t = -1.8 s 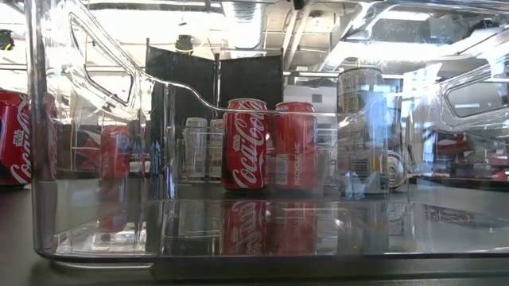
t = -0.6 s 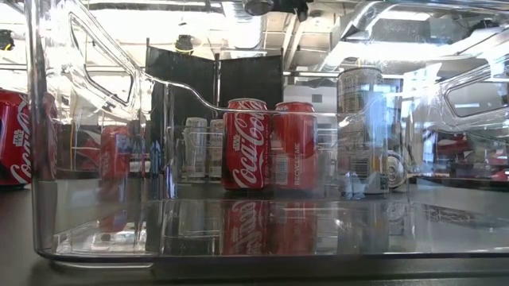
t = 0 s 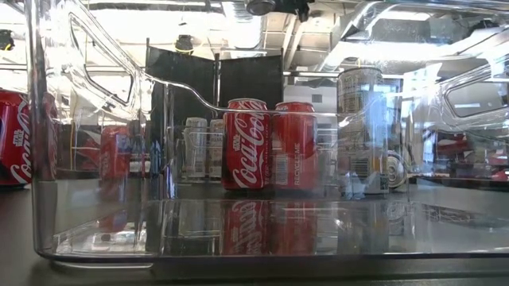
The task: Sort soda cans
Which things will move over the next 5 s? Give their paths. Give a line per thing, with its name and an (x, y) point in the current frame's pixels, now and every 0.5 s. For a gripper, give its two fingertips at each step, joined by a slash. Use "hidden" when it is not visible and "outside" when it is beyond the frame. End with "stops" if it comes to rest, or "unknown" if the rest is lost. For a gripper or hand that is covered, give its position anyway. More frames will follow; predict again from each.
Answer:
slim silver can: (259, 2) (243, 13) (227, 90) (208, 130) (201, 143) (194, 146) stops
robot's left gripper: outside outside (229, 63)/(242, 52) (206, 107)/(219, 102) (203, 120)/(216, 118) (194, 128)/(209, 125) (190, 129)/(209, 126) (176, 91)/(192, 85) (137, 65)/(150, 46) (229, 36)/outside (307, 44)/(320, 11)
robot's right gripper: outside/(260, 5) outside/(289, 19) (294, 12)/(305, 29) (296, 18)/(309, 35) (298, 21)/(310, 38) (299, 24)/(312, 40) (299, 21)/(312, 39) (303, 19)/(312, 45) (304, 0)/(308, 33) (370, 21)/(360, 53) (392, 18)/(386, 45)

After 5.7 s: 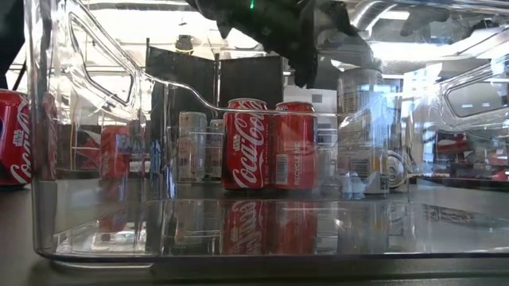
slim silver can: (362, 131) (362, 130) (321, 77) (276, 85) (232, 111) (228, 130) (222, 143) (219, 147) stops
robot's left gripper: (357, 78)/(373, 50) (358, 94)/(372, 73) (328, 48)/(340, 28) (253, 55)/(265, 47) (237, 101)/(251, 99) (229, 113)/(243, 112) (228, 118)/(241, 118) (228, 120)/(241, 121) (226, 119)/(243, 120) (224, 98)/(242, 96) (219, 20)/outside
robot's right gripper: (402, 2)/(404, 35) (400, 4)/(402, 36) (395, 10)/(397, 37) (386, 13)/(388, 38) (386, 12)/(390, 37) (378, 16)/(383, 39) (377, 15)/(383, 39) (377, 15)/(384, 39) (364, 7)/(374, 33) (354, 16)/(370, 37) (352, 36)/(374, 48)

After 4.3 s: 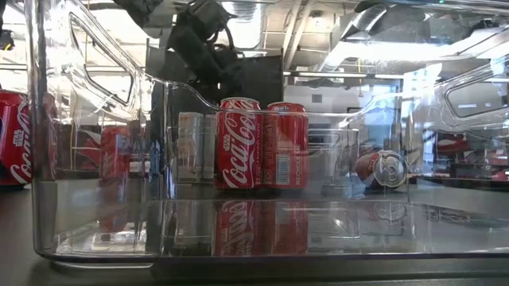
red Coca-Cola can: (381, 170) (381, 170) (381, 170) (381, 170) (381, 170) (381, 170) (381, 170) (381, 170) (369, 170) (360, 169) (360, 169)
robot's left gripper: (230, 105)/(246, 105) (210, 62)/(231, 50) outside outside (175, 16)/(192, 8) (189, 64)/(200, 54) (231, 61)/(241, 46) (227, 68)/(235, 54) stops
robot's right gripper: (357, 11)/(370, 35) (348, 26)/(368, 42) (365, 58)/(389, 62) (348, 66)/(372, 70) (325, 33)/(345, 52) (336, 20)/(353, 43) (369, 88)/(396, 106) (372, 143)/(407, 156) (357, 159)/(390, 172) (358, 162)/(391, 173) (357, 166)/(389, 176)

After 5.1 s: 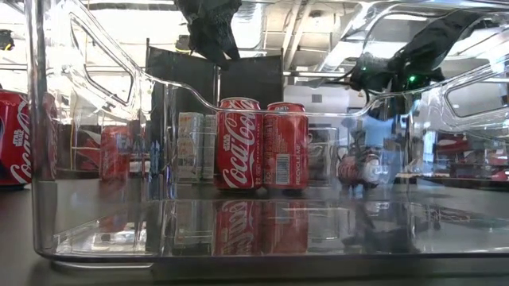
red Coca-Cola can: (360, 169) (359, 169) (360, 168) (379, 121) (360, 80) (347, 57) (338, 39) (332, 29) (332, 33) (331, 37) (329, 39)
robot's left gripper: (229, 68)/(236, 57) (228, 69)/(236, 59) (232, 68)/(241, 59) (254, 64)/(257, 55) (298, 57)/(297, 55) (312, 56)/(309, 63) (310, 55)/(306, 65) (314, 48)/(311, 61) (314, 49)/(312, 59) (320, 40)/(313, 59) (319, 42)/(313, 57)
robot's right gripper: (355, 170)/(386, 178) (348, 168)/(376, 176) (357, 166)/(376, 171) (377, 103)/(391, 122) (372, 48)/(386, 74) (346, 27)/(357, 58) (351, 12)/(359, 45) (346, 2)/(352, 35) (344, 7)/(350, 40) (342, 11)/(349, 43) (339, 17)/(347, 47)

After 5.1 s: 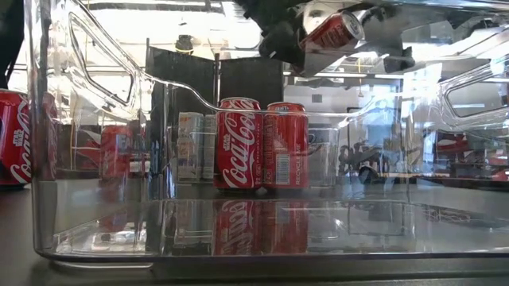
red Coca-Cola can: (328, 39) (325, 41) (326, 36) (325, 35) (324, 40) (315, 70) (299, 119) (296, 145) (298, 154) stops
robot's left gripper: (316, 45)/(313, 57) (311, 55)/(322, 48) (314, 53)/(327, 35) (314, 52)/(328, 33) (312, 53)/(328, 33) (279, 52)/(295, 28) (240, 47)/(253, 32) (234, 51)/(249, 42) (235, 52)/(250, 41) (239, 49)/(254, 33) (230, 61)/(239, 46)
robot's right gripper: (338, 17)/(346, 47) outside/(351, 27) outside/(345, 25) (320, 6)/(327, 37) (320, 8)/(326, 30) (308, 48)/(319, 60) (287, 110)/(300, 114) (279, 136)/(292, 138) (277, 136)/(292, 140) (274, 133)/(290, 138) (276, 104)/(294, 114)

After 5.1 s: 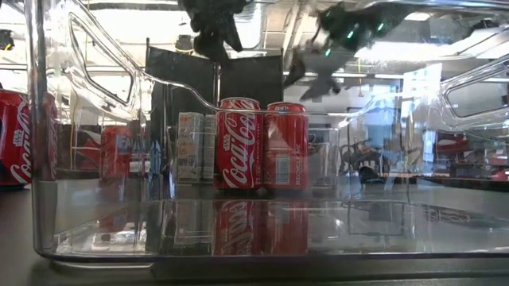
red Coca-Cola can: (238, 144) (238, 144) (238, 144) (238, 144) (238, 144) (240, 144) (241, 133) (244, 91) (248, 52) stops
robot's left gripper: (231, 67)/(238, 48) (226, 91)/(217, 62) (233, 119)/(223, 97) (236, 129)/(232, 106) (225, 145)/(219, 128) (244, 157)/(241, 144) (251, 158)/(249, 150) (248, 110)/(245, 94) (259, 62)/(256, 44) (258, 67)/(255, 47) (258, 68)/(258, 48)
robot's right gripper: (281, 88)/(299, 101) (299, 43)/(313, 67) (301, 35)/(319, 61) (303, 9)/(325, 42) outside/(314, 32) outside/(310, 24) outside/(309, 26) outside/(300, 22) outside/(276, 34) (243, 15)/(257, 47) (243, 22)/(253, 43)

